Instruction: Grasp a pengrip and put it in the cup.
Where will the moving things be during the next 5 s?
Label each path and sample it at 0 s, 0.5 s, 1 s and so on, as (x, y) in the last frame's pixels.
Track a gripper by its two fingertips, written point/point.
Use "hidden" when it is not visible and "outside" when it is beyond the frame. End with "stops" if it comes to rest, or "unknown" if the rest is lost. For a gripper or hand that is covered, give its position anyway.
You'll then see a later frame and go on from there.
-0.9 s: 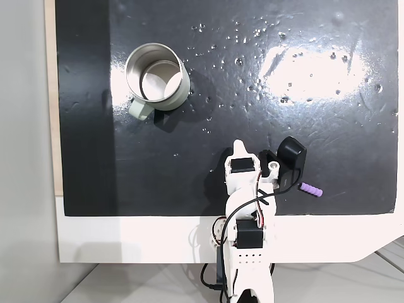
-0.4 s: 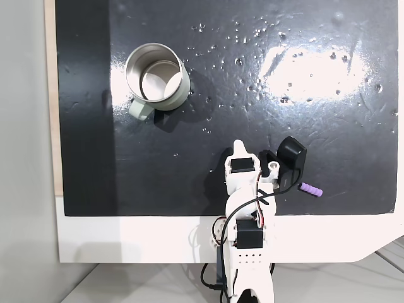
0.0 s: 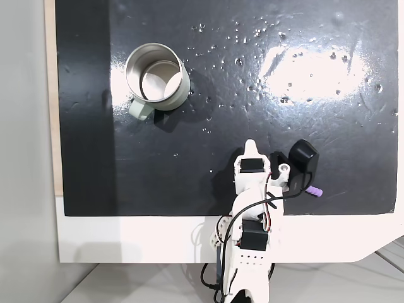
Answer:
purple pen grip: (311, 189) hidden hidden hidden (311, 189) (311, 189) (311, 189) (309, 178) (308, 163) (295, 144) (241, 112)
gripper: (255, 142)/(255, 142) (271, 153)/(271, 153) (304, 165)/(304, 165) (311, 179)/(311, 179) (308, 194)/(309, 179) (308, 197)/(309, 180) (312, 199)/(313, 182) (315, 195)/(316, 186) (319, 186)/(319, 185) (304, 147)/(304, 147) (249, 113)/(248, 112)

